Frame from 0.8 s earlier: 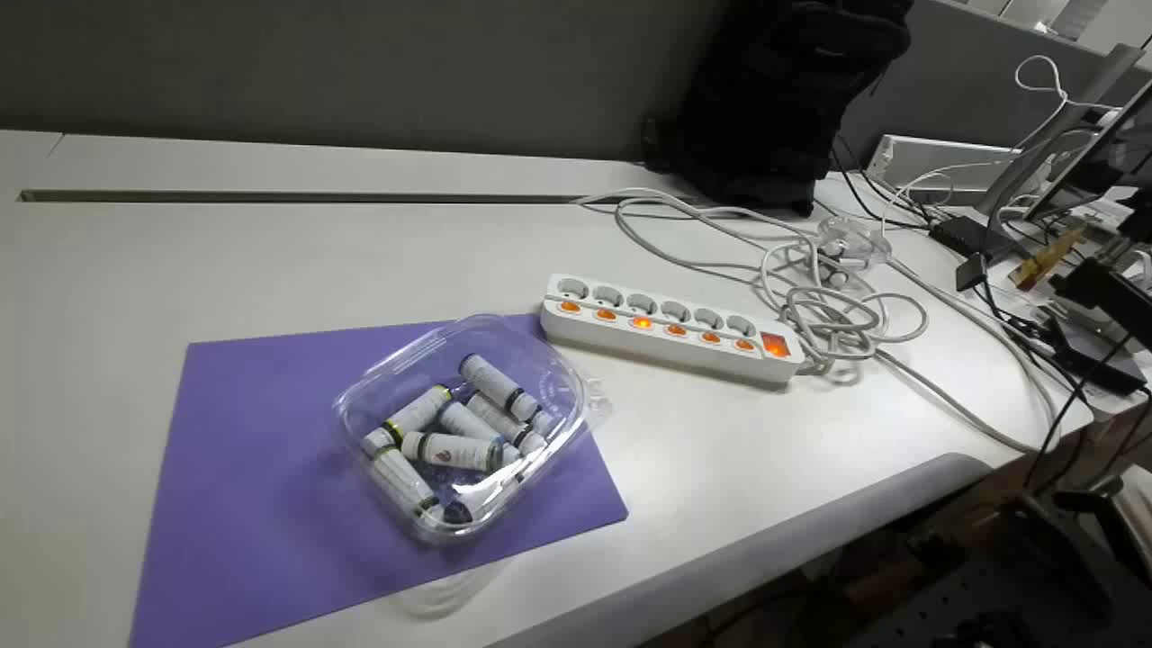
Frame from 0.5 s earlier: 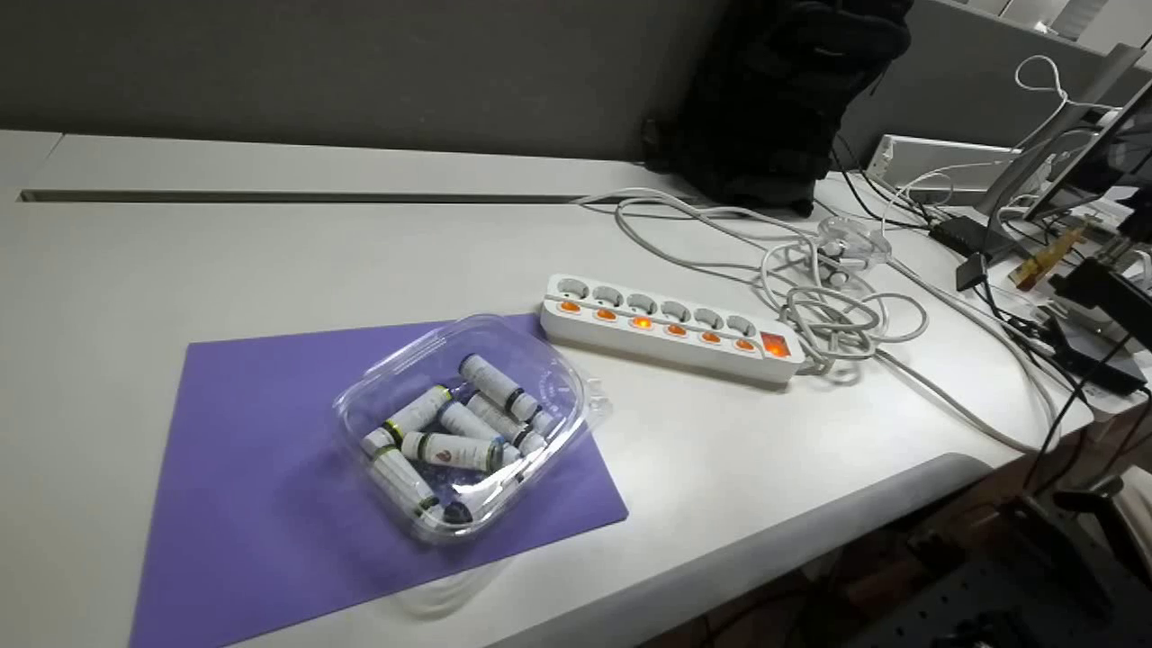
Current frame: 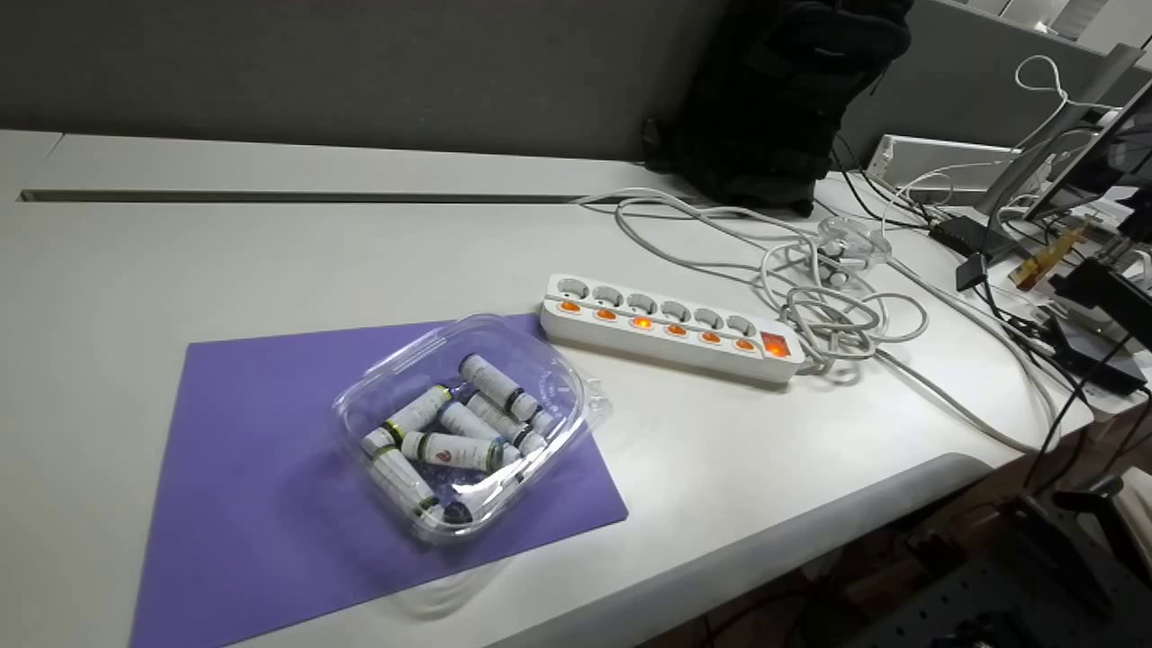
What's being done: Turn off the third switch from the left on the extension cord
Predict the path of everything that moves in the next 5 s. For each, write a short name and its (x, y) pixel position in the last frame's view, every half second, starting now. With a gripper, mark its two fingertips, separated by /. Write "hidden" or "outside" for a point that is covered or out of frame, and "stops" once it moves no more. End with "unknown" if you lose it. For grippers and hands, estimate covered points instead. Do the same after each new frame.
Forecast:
black two-finger gripper: outside outside (718, 86)/(823, 108) (742, 187)/(792, 194) (751, 239)/(776, 243) (752, 272)/(762, 275) (728, 291)/(737, 295) (685, 311)/(692, 314) (657, 322)/(665, 324) (646, 326)/(653, 328) (646, 328)/(653, 329)

